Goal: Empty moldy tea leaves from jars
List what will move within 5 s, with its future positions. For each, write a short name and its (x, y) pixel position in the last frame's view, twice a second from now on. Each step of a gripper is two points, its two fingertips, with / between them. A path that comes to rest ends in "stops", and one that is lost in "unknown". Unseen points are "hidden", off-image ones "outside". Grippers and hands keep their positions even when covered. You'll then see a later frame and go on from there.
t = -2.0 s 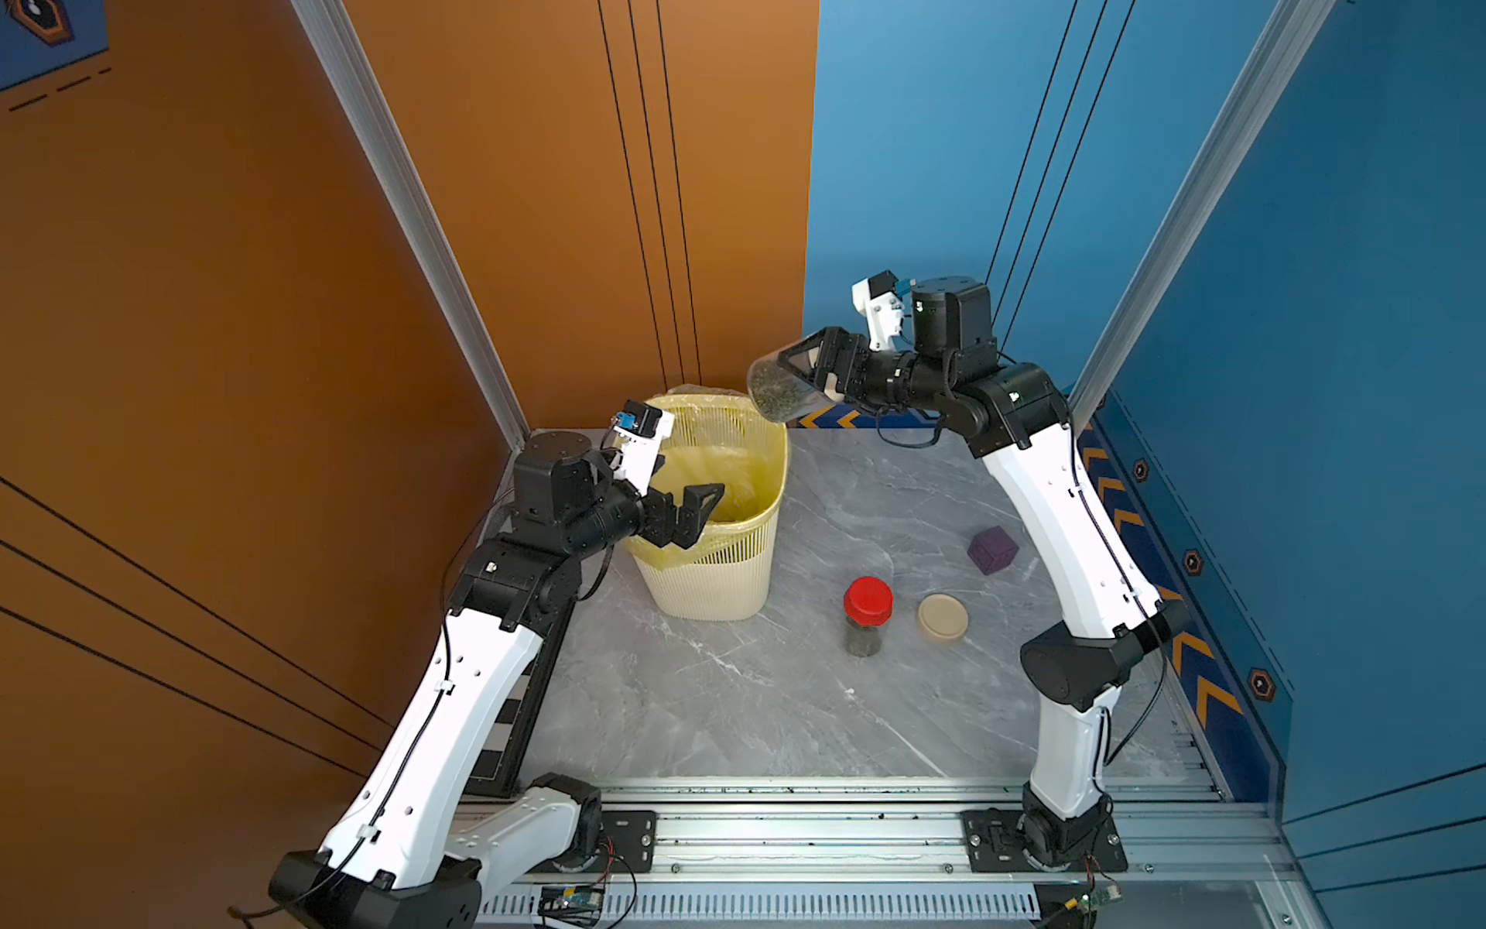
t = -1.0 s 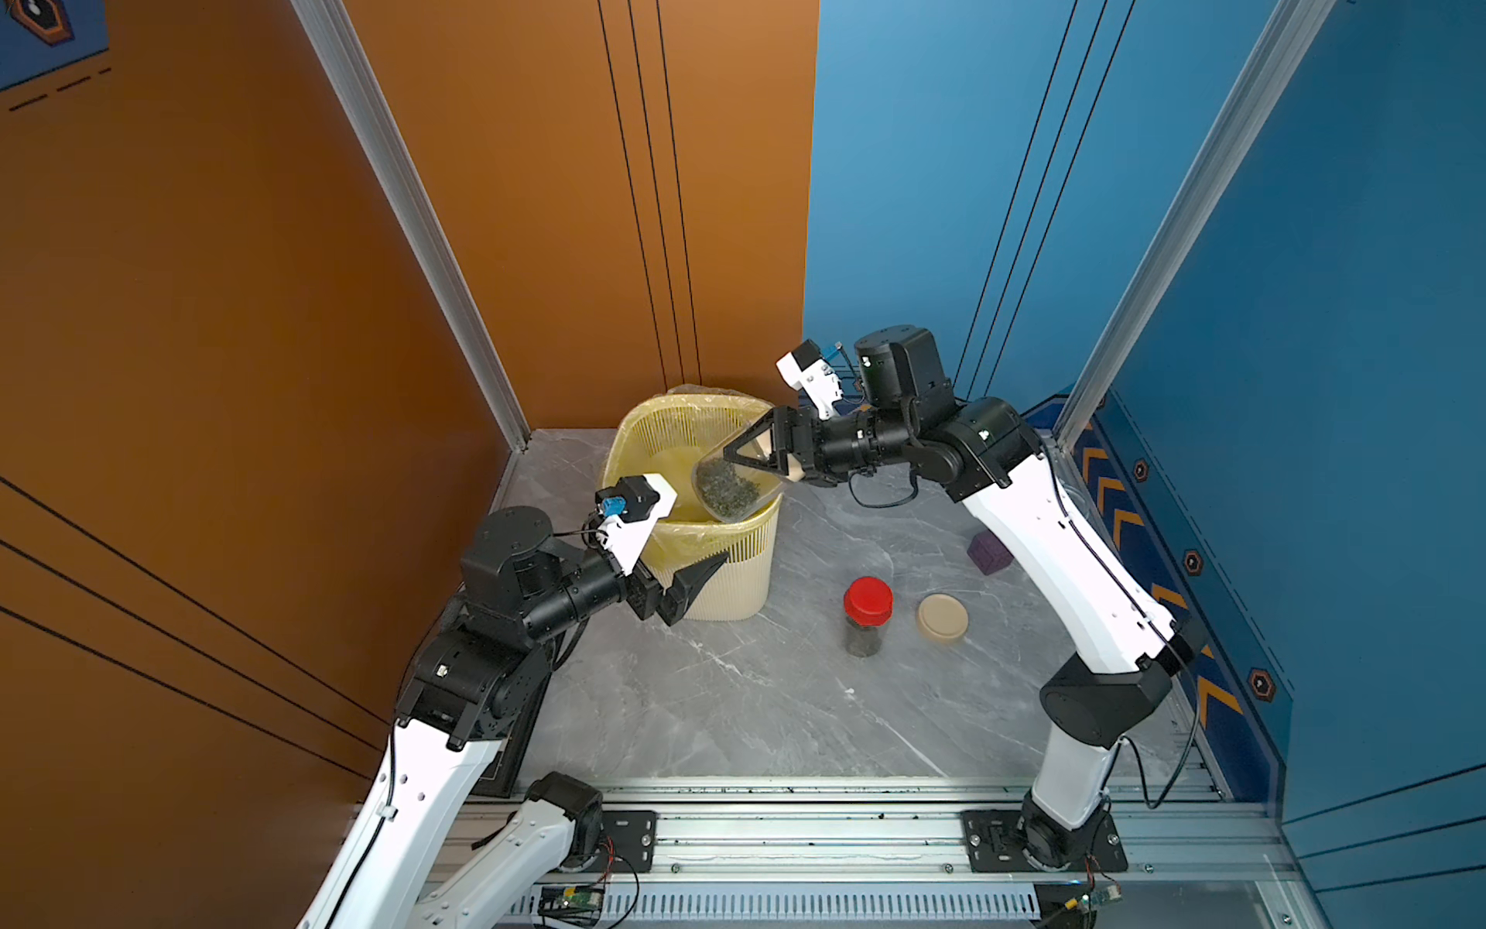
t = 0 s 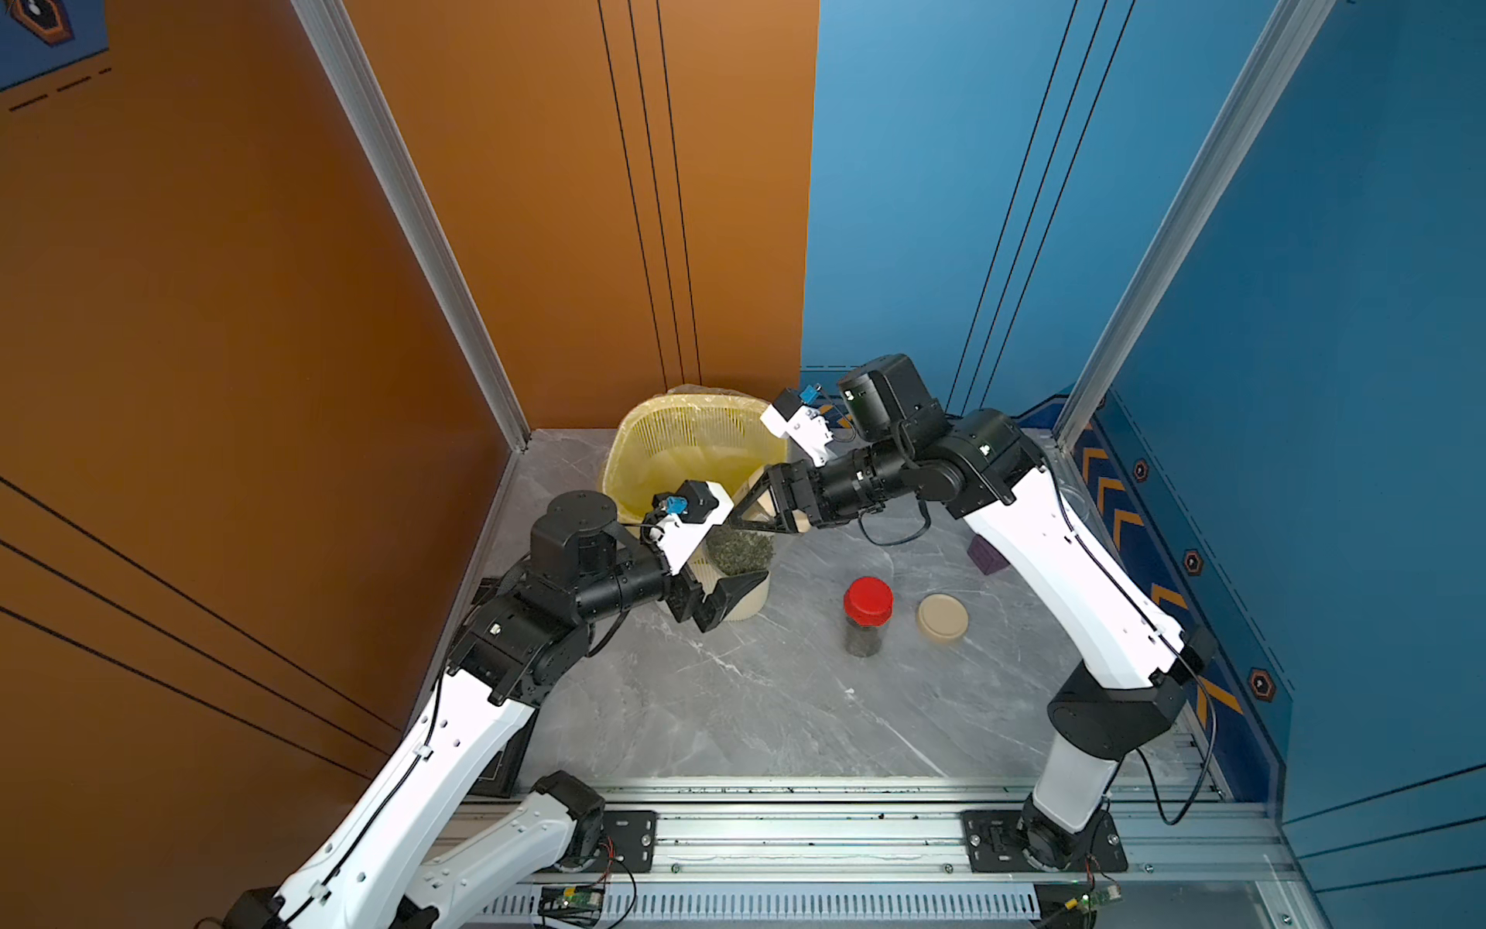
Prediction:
robot's left gripper: (723, 512)/(765, 575) (736, 518)/(772, 577) (741, 523)/(776, 578) stops
robot's right gripper: (732, 522)/(770, 518) (729, 532)/(768, 526) (732, 535)/(772, 529) (734, 547)/(775, 541) (733, 549)/(774, 542) (733, 547)/(773, 541) (735, 544)/(775, 540) (734, 542)/(774, 538) (734, 547)/(776, 544) (741, 546)/(785, 545) (746, 536)/(791, 534)

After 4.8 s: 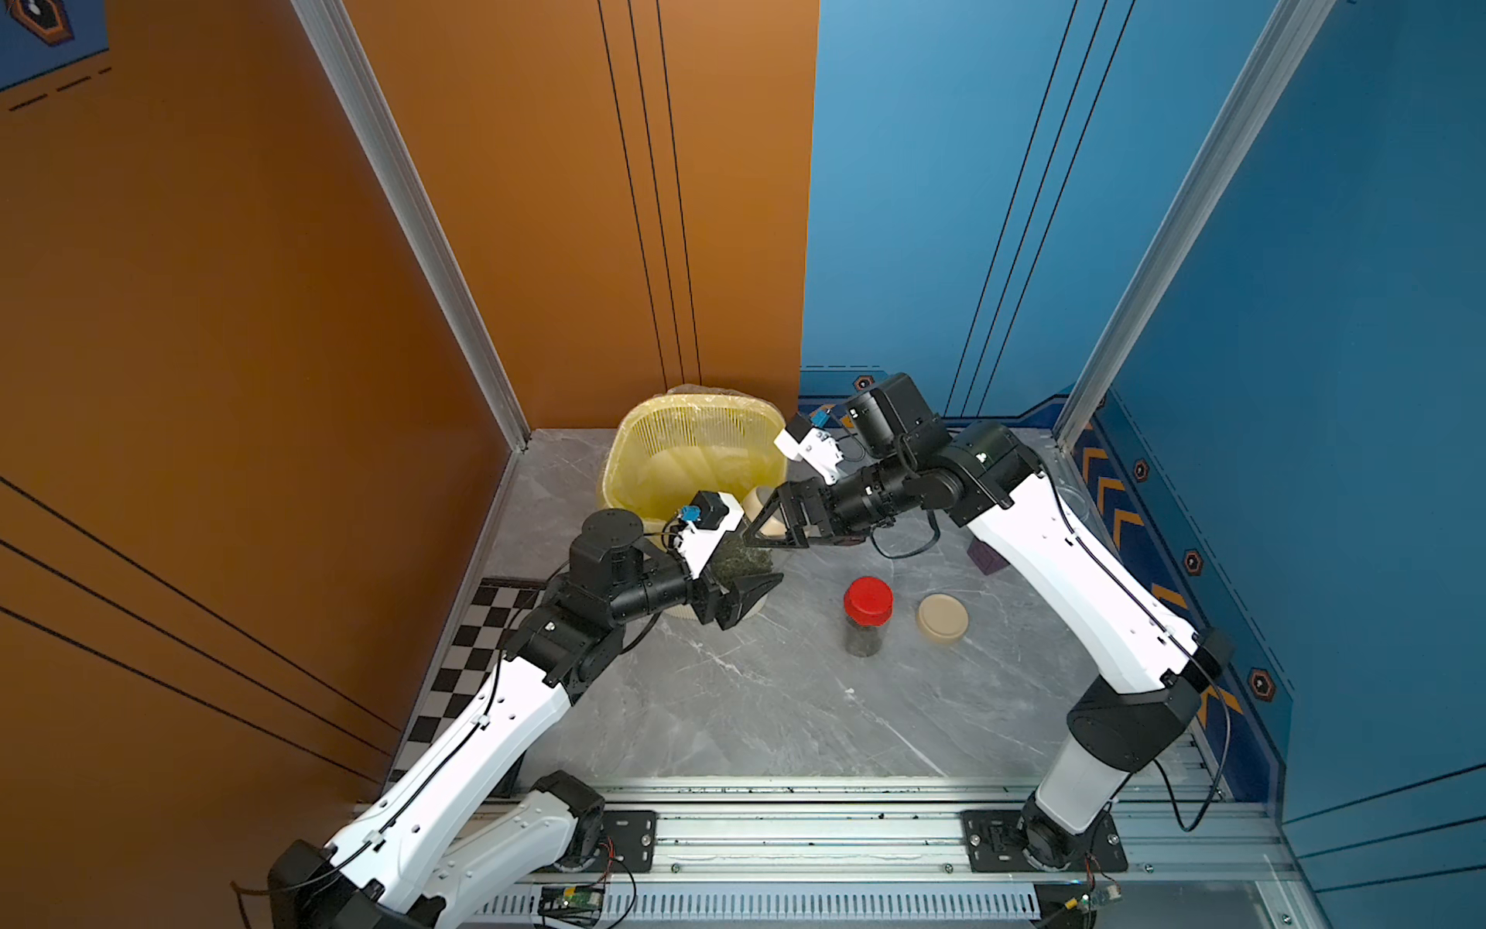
beige jar lid: (773, 520) (776, 523) (776, 524) (776, 525) (774, 526) (774, 523) (782, 511) (823, 483) (878, 458) (926, 471) (939, 497)
robot's right gripper: (746, 541)/(790, 540) (747, 531)/(791, 528) (747, 529)/(791, 527) (754, 524)/(791, 523) (753, 532)/(787, 526) (752, 531)/(780, 523) (763, 521)/(788, 514) (801, 486)/(825, 483) (858, 451)/(888, 457) (909, 460)/(951, 468) (917, 485)/(965, 490)

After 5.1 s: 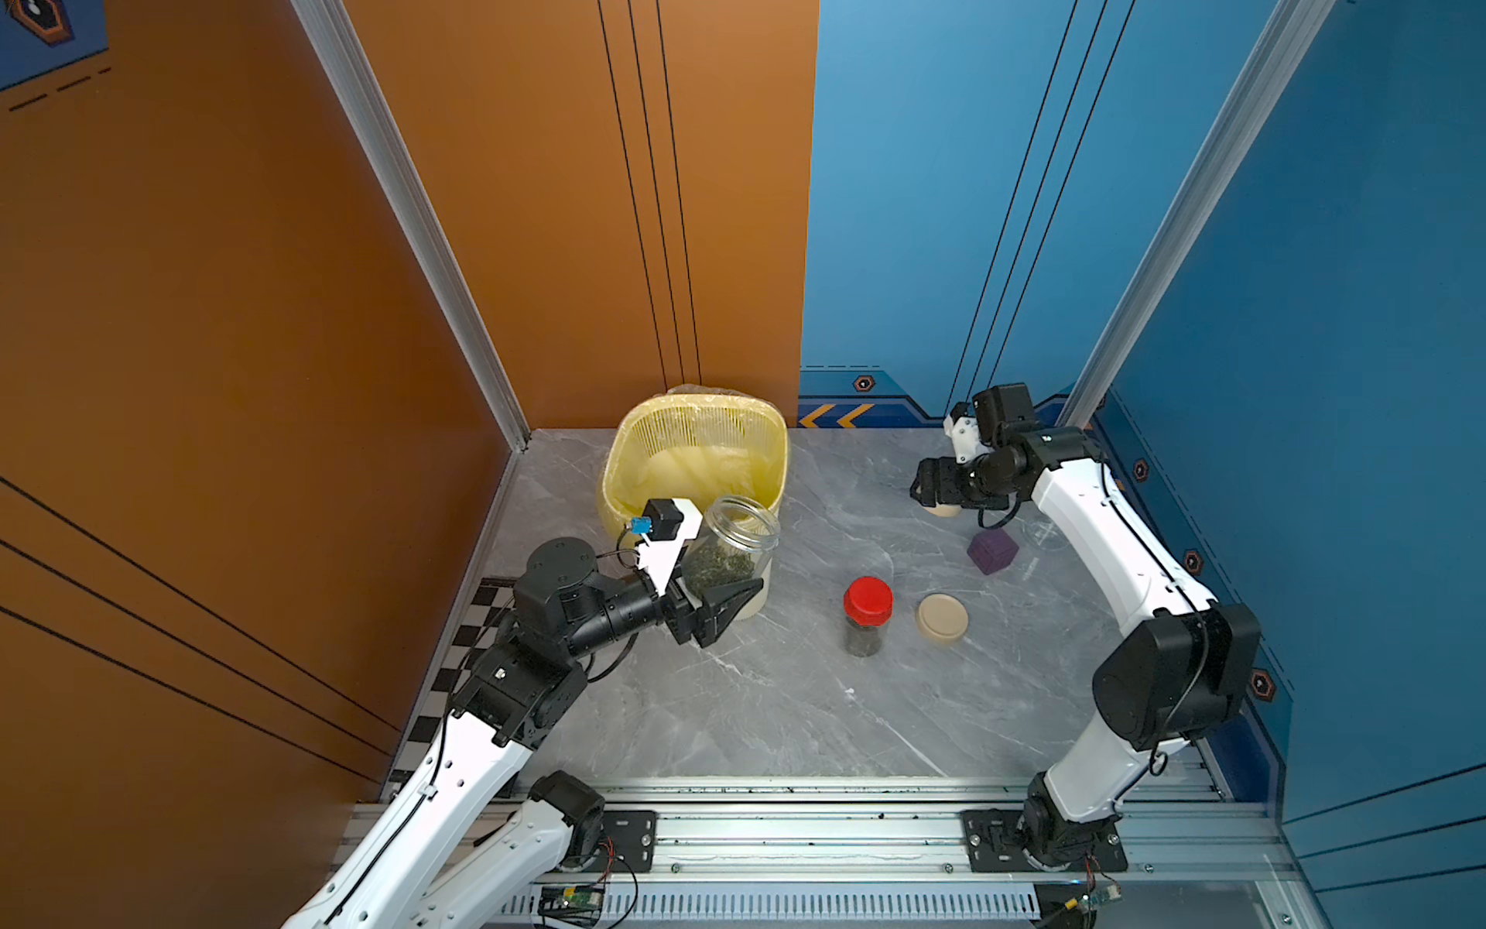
glass jar with tea leaves: (729, 548) (727, 551) (726, 553) (724, 555) (724, 555) (724, 555) (724, 555) (723, 548) (717, 536) (706, 516) (690, 495)
beige jar lid: (940, 502) (926, 519) (912, 536) (902, 551) stops
robot's left gripper: (722, 534)/(760, 582) (722, 541)/(759, 590) (721, 542)/(759, 592) (718, 542)/(757, 590) (718, 542)/(757, 590) (717, 542)/(757, 590) (717, 541)/(756, 590) (720, 537)/(760, 582) (706, 525)/(749, 566) (697, 509)/(740, 542) (684, 493)/(725, 514)
robot's right gripper: (913, 493)/(961, 495) (895, 519)/(942, 516) (879, 543)/(924, 540) (882, 550)/(928, 548) (884, 554)/(931, 553) (880, 553)/(932, 553) (896, 510)/(949, 519) (911, 477)/(966, 491) (911, 444)/(962, 462) (860, 419)/(903, 434) (789, 430)/(826, 440)

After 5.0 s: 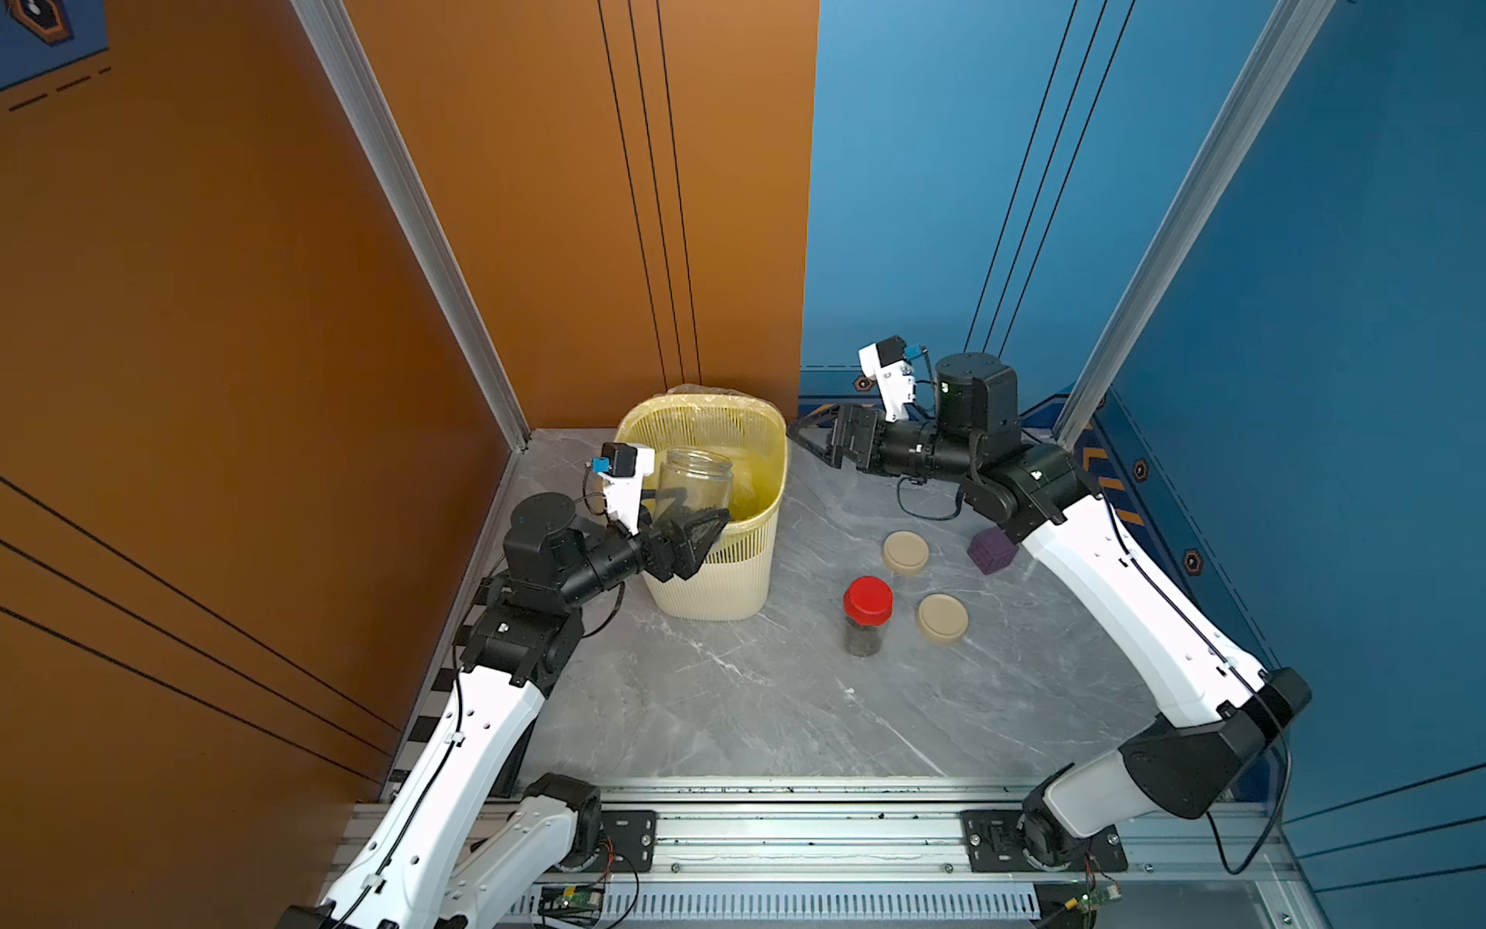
glass jar with tea leaves: (690, 495) (678, 476) (675, 476) (673, 476) (673, 478) (673, 476) (677, 473) (681, 471) (685, 464) (689, 453) (694, 441)
robot's left gripper: (684, 493)/(725, 514) (674, 476)/(712, 485) stops
robot's right gripper: (789, 430)/(826, 440) (712, 427)/(744, 437) (672, 440)/(699, 451) (659, 445)/(688, 455) (657, 448)/(686, 458) (655, 445)/(685, 452) (656, 449)/(687, 453) (660, 444)/(692, 446) (658, 442)/(690, 445) (658, 437)/(689, 443) (674, 415)/(703, 428)

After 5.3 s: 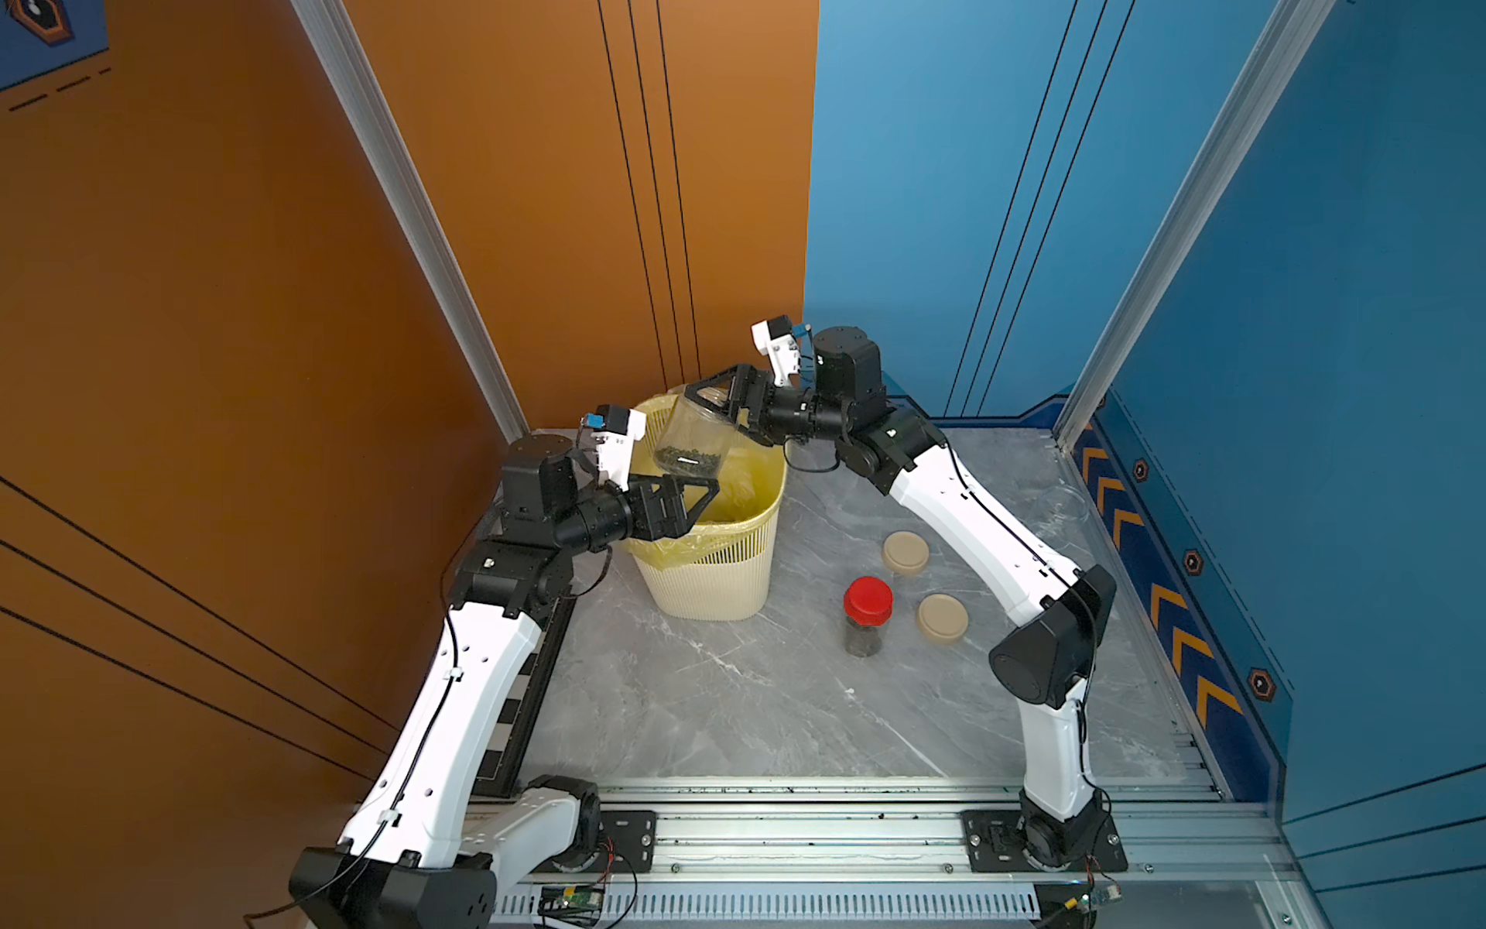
glass jar with tea leaves: (697, 434) (697, 432) (699, 427) (698, 435) (697, 444) (696, 446) (695, 449) (693, 451) (692, 451) (689, 452) (676, 458)
robot's left gripper: (671, 483)/(716, 486) (667, 468)/(726, 495) (651, 453)/(711, 480) (658, 437)/(717, 468) (666, 442)/(723, 472) (674, 440)/(728, 470) (672, 434)/(727, 464) (673, 435)/(722, 460) (671, 435)/(719, 460) (667, 438)/(715, 459) (658, 447)/(705, 461)
robot's right gripper: (687, 391)/(714, 412) (690, 380)/(711, 410) (700, 376)/(716, 410) (700, 386)/(716, 422) (696, 398)/(713, 433) (696, 402)/(713, 438) (696, 405)/(713, 442) stops

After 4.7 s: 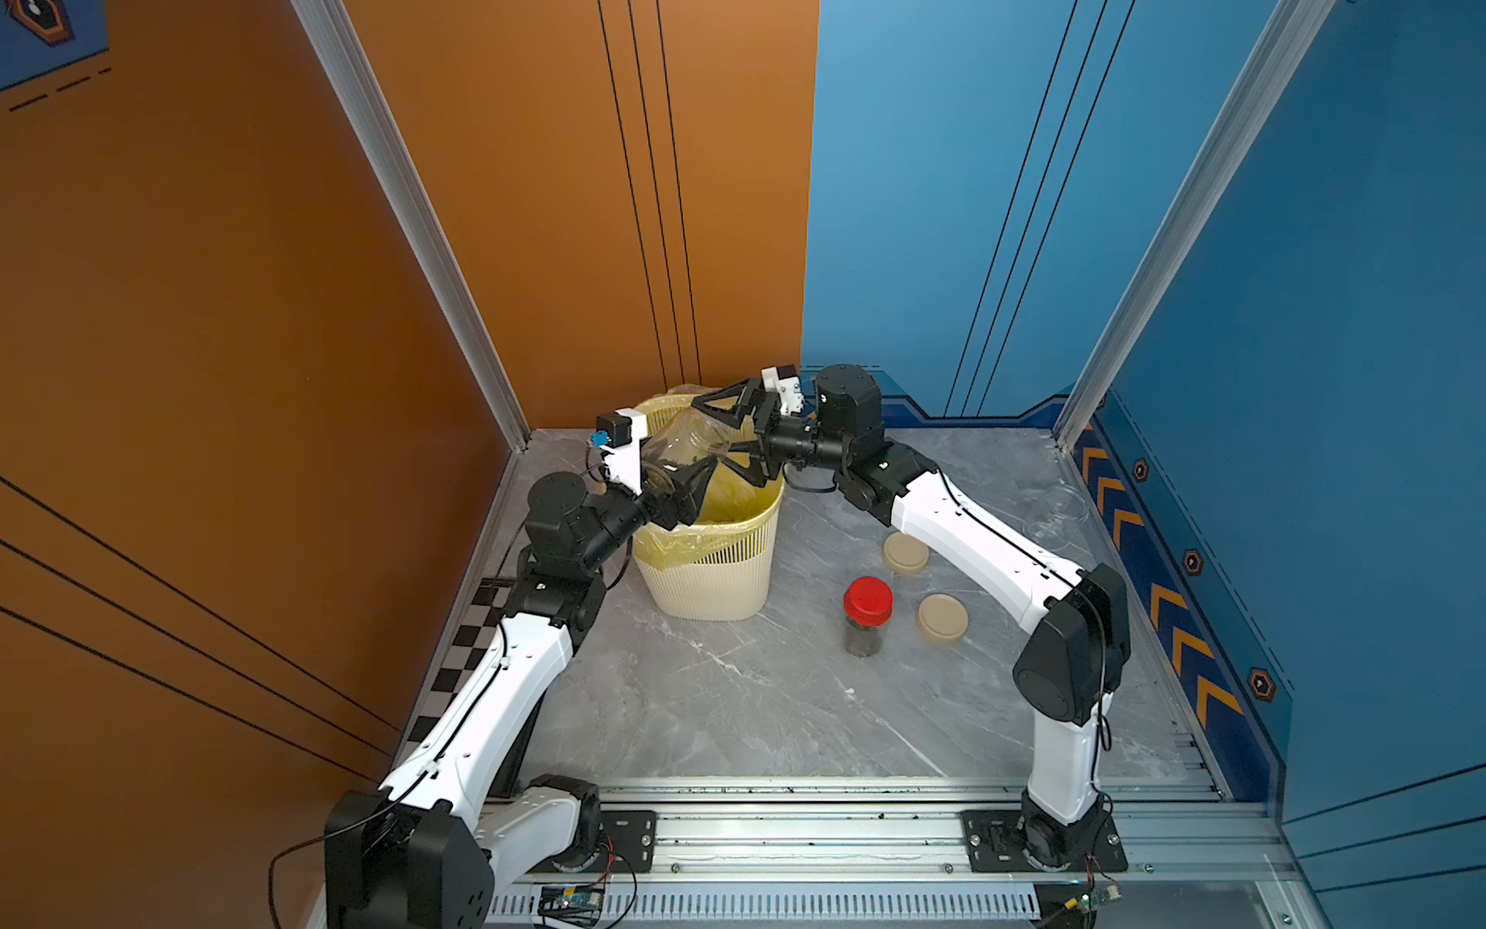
glass jar with tea leaves: (687, 453) (669, 462) (653, 458) (650, 469) (646, 462) (651, 469) (659, 460) (672, 446) (681, 440) (683, 448) (686, 458)
robot's left gripper: (665, 438)/(713, 458) (651, 456)/(699, 466) (633, 456)/(683, 456) (630, 473)/(681, 465) (627, 468)/(676, 453) (630, 479)/(678, 456) (639, 475)/(685, 448) (662, 451)/(707, 434) (669, 442)/(709, 432) (671, 454)/(711, 446) (673, 464)/(713, 456)
robot's right gripper: (695, 403)/(712, 450) (706, 400)/(722, 447) (704, 402)/(720, 446) (714, 407)/(734, 443) (715, 412)/(735, 444) (727, 423)/(756, 437) (734, 449)/(771, 428) (727, 473)/(751, 424) (702, 472)/(725, 410) (688, 483)/(707, 415) (690, 493)/(706, 425)

